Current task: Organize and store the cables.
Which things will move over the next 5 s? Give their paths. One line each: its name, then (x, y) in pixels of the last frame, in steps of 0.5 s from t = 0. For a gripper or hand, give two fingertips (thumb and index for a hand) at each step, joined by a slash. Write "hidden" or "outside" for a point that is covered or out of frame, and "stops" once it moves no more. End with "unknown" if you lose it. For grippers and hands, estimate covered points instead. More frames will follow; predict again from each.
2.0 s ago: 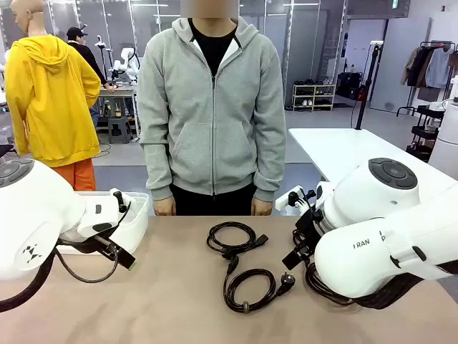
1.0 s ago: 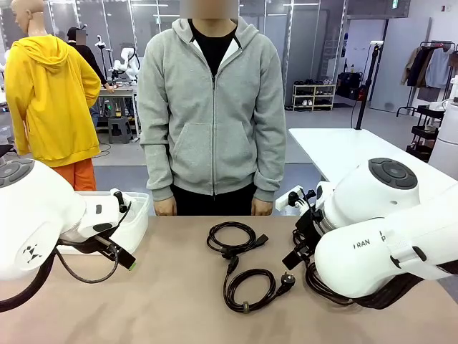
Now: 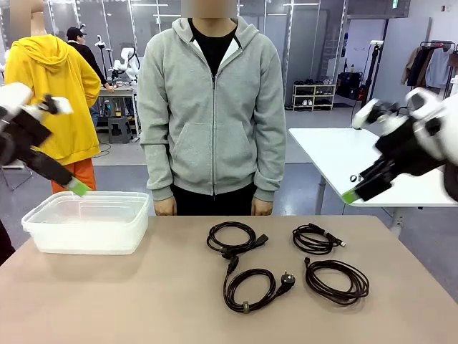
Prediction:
coiled black power cord: (235, 240) (235, 240) (235, 240) (235, 240) (235, 240) (235, 240) (235, 240) (231, 235) (236, 207) (264, 171) (297, 158)
hand on the left: (174, 214)/(170, 218) (174, 214)/(170, 218) (174, 214)/(170, 218) (175, 214)/(170, 218) (175, 214)/(171, 218) (180, 213)/(175, 218) (180, 211)/(175, 216) (174, 209)/(170, 214) (199, 193)/(196, 198) (267, 161)/(264, 171) (311, 148)/(311, 159)
hand on the right: (253, 213)/(257, 218) (253, 213)/(257, 218) (253, 213)/(257, 218) (253, 213)/(257, 218) (253, 213)/(258, 217) (263, 198)/(266, 204) (259, 204)/(266, 214) (241, 227)/(251, 238) (245, 197)/(251, 204) (266, 155)/(272, 163) (301, 141)/(308, 148)
robot's left gripper: (84, 194)/(70, 185) (15, 164)/(5, 157) (1, 155)/outside outside outside outside stops
robot's right gripper: (362, 179)/(346, 198) (419, 146)/(405, 166) (425, 151)/(410, 171) (427, 152)/(413, 172) (454, 151)/(437, 169) outside stops

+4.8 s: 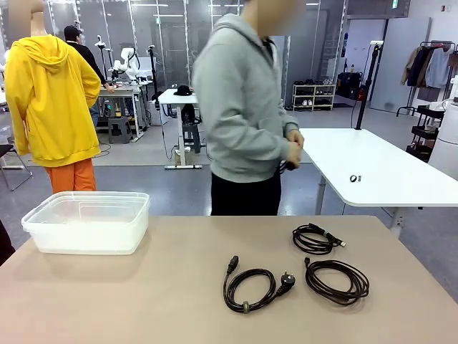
coiled black power cord: (286, 161) (313, 153) (326, 143) (333, 138) (336, 140) (331, 131) (325, 132) (318, 133) (311, 134) (315, 139) (321, 140)
dark velcro cable tie: (353, 178) (353, 178) (353, 178) (348, 161) hidden hidden hidden hidden (318, 118) (321, 122) (323, 126)
hand on the left: (299, 150)/(298, 164) (330, 145)/(331, 150) (355, 176)/(356, 180) (351, 155)/(351, 161) (334, 126)/(335, 130) (331, 113)/(334, 118) (326, 112)/(328, 117) (321, 110)/(323, 116) (318, 104)/(321, 115) (320, 112)/(324, 120) (322, 121)/(325, 128)
hand on the right: (291, 141)/(298, 148) (317, 142)/(324, 147) (325, 130)/(330, 134) (331, 123)/(333, 128) (333, 120)/(335, 125) (327, 110)/(331, 115) (321, 110)/(325, 115) (318, 111)/(322, 116) (322, 113)/(323, 120) stops
robot's left gripper: outside outside (39, 191)/(40, 171) (88, 231)/(96, 203) (83, 227)/(91, 199) (152, 249)/(158, 219) (207, 258)/(207, 231) (228, 262)/(225, 235) (229, 264)/(226, 238) (234, 285)/(230, 256) (247, 300)/(239, 271)

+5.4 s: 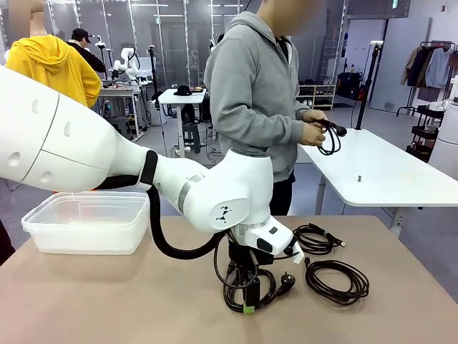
coiled black power cord: (328, 137) (323, 141) (317, 145) (322, 144) (323, 142) (323, 140) (323, 139) (322, 138) (321, 137) (320, 136) (316, 138)
black power cord with olive strap: (254, 287) (254, 287) (254, 287) (254, 287) (255, 285) (255, 279) (252, 266) (247, 261) (220, 223) (194, 186) (171, 169)
hand on the left: (323, 130)/(324, 137) (321, 130)/(323, 136) (320, 130)/(322, 136) (323, 121)/(326, 127) (327, 114)/(331, 120) (329, 110)/(333, 117) (331, 110)/(334, 116) (331, 109)/(334, 114) (330, 109)/(333, 114) stops
hand on the right: (320, 119)/(328, 122) (321, 123)/(328, 127) (322, 126)/(328, 132) (326, 122)/(330, 129) (329, 116)/(333, 124) (332, 113)/(336, 119) (332, 112)/(336, 117) (330, 108)/(334, 113) stops
robot's left gripper: (251, 310)/(244, 280) (251, 320)/(244, 290) (248, 320)/(244, 295) (249, 314)/(248, 309) (249, 313)/(248, 308) (250, 302)/(250, 296) (247, 280)/(247, 275) (247, 283)/(246, 278) (226, 245)/(226, 240) (193, 187)/(194, 183) (138, 166)/(139, 162)

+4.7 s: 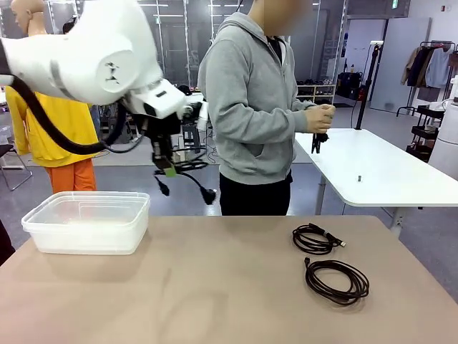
coiled black power cord: (319, 136) (314, 139) (309, 142) (310, 142) (311, 140) (304, 144) (293, 152) (273, 169) (259, 180) (253, 191) (241, 252)
black power cord with olive strap: (183, 171) (162, 168) (142, 166) (122, 164) (91, 168) (71, 182) (63, 199) (63, 213) (64, 227) (69, 231) (69, 231)
dark velcro cable tie: hidden hidden hidden hidden hidden hidden hidden (270, 184) (268, 186) (261, 199) (244, 267)
hand on the left: (329, 110)/(332, 115) (329, 114)/(332, 119) (329, 118)/(331, 123) (329, 117)/(332, 122) (330, 119)/(334, 123) (320, 130)/(323, 134) (302, 145)/(303, 150) (272, 167)/(272, 177) (254, 178)/(253, 191) (248, 193)/(243, 206) (231, 249)/(220, 261)
hand on the right: (330, 107)/(334, 111) (328, 111)/(332, 116) (325, 116)/(330, 120) (324, 115)/(330, 120) (326, 115)/(333, 119) (318, 124)/(324, 131) (304, 140)/(306, 151) (287, 165)/(288, 175) (277, 180)/(278, 188) (270, 177)/(273, 188) (286, 188)/(288, 194)
robot's left gripper: (174, 175)/(174, 171) (124, 165)/(125, 161) (120, 167)/(121, 163) (113, 166)/(115, 162) (66, 168)/(69, 164) (50, 182)/(52, 178) (44, 201)/(46, 197) (49, 221)/(51, 218) (49, 222)/(52, 214) (50, 219)/(55, 203) (49, 217)/(54, 198)

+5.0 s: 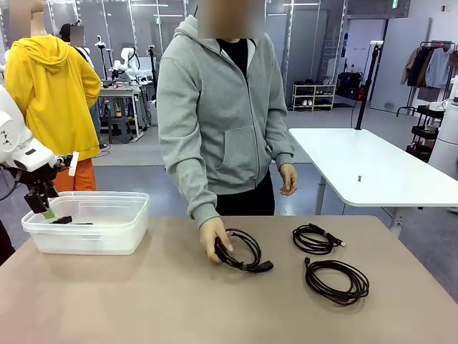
coiled black power cord: (241, 252) (246, 257) (251, 262) stops
large coil of thin black cable: (337, 282) (337, 282) (337, 282) (337, 282) (337, 282) (337, 282) (337, 282) (347, 258) (362, 152) (324, 131) (301, 143)
dark velcro cable tie: (244, 267) (251, 272) (258, 277) stops
hand on the left: (231, 249)/(220, 261) (224, 245)/(213, 256) (217, 240)/(206, 252) (219, 227)/(209, 237) (225, 209)/(220, 215) (224, 193)/(221, 198) (209, 183)/(206, 188) (201, 186)/(198, 191) (230, 190)/(229, 197) (300, 146)/(305, 160) (292, 140)/(287, 151)
hand on the right: (286, 188)/(288, 194) (286, 187)/(289, 193) (287, 186)/(289, 192) (295, 191)/(297, 198) (308, 201)/(310, 207) (326, 201)/(330, 209) (313, 245)/(327, 252) (323, 240)/(331, 248) (374, 136)/(368, 144) (331, 127)/(329, 136) (307, 136)/(308, 146)
robot's left gripper: (49, 217)/(54, 198) (49, 218)/(55, 198) (49, 218)/(55, 198) (58, 208)/(63, 189) (28, 175)/(36, 160) outside outside outside outside outside (104, 214)/(120, 183)

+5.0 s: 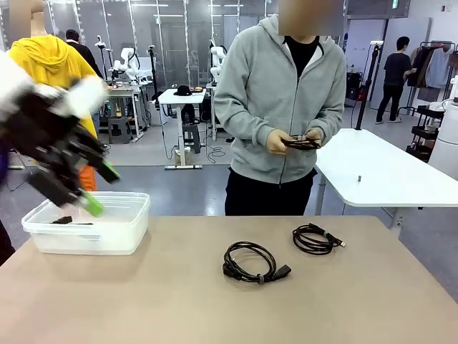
large coil of thin black cable: (301, 143) (268, 141) (265, 135) (269, 133) (275, 133) (288, 142) (300, 154) (299, 160) stops
hand on the left: (292, 140)/(287, 151) (258, 137)/(255, 148) (254, 131)/(251, 143) (256, 135)/(256, 145) (260, 138)/(262, 146) (268, 138)/(272, 145) (287, 133)/(287, 141) (293, 141)/(291, 149) (297, 147)/(294, 155) stops
hand on the right: (307, 136)/(308, 146) (276, 134)/(278, 147) (284, 133)/(278, 144) (286, 130)/(278, 140) (288, 127)/(282, 138) (288, 130)/(295, 139) (290, 134)/(300, 141) (294, 142)/(299, 152) (316, 153)/(319, 163) (349, 165)/(353, 171) (355, 169)/(360, 173)
robot's left gripper: (104, 214)/(120, 183) (158, 251)/(171, 220) (160, 251)/(172, 220) (203, 259)/(212, 229) (244, 273)/(246, 245) (266, 276)/(262, 250) (263, 282)/(258, 258) (264, 291)/(258, 268) (262, 294)/(259, 278) (264, 285)/(264, 282) (266, 285)/(265, 280)

